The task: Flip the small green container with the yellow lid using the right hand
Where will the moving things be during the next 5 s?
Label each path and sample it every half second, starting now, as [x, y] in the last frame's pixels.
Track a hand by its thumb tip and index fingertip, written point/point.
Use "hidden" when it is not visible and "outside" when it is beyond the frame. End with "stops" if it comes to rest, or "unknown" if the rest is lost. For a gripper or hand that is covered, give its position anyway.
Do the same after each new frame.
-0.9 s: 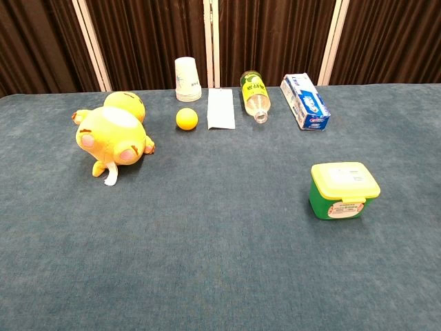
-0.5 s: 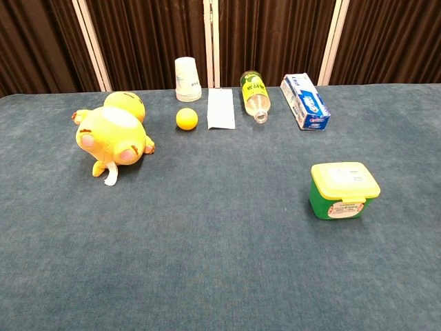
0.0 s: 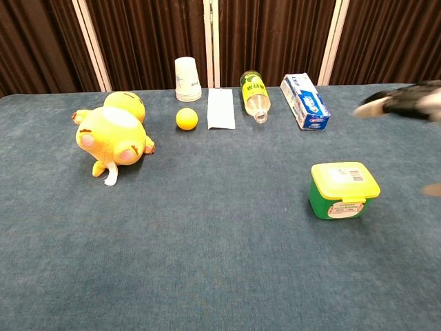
green container with yellow lid: [343, 190] [343, 190] [342, 186] [331, 174] [305, 170] [327, 195] [339, 196] [344, 197] [342, 195] [331, 182] [316, 183]
five-fingered robot hand: [422, 190]/[354, 113] [325, 209]/[259, 159] [335, 200]/[279, 168] [331, 188]/[290, 163] [305, 170]/[279, 147] [331, 195]/[293, 152] [369, 204]/[306, 148] [370, 222]/[289, 181] [354, 223]/[278, 203] [341, 205]/[298, 189] [314, 193]/[285, 165]

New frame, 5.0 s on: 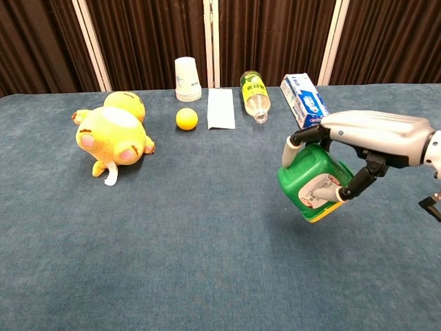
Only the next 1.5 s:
green container with yellow lid: [316, 183] [318, 203] [332, 223] [332, 223]
five-fingered robot hand: [314, 193]/[285, 165] [314, 206]/[289, 180] [359, 209]/[313, 131] [434, 174]/[382, 79]

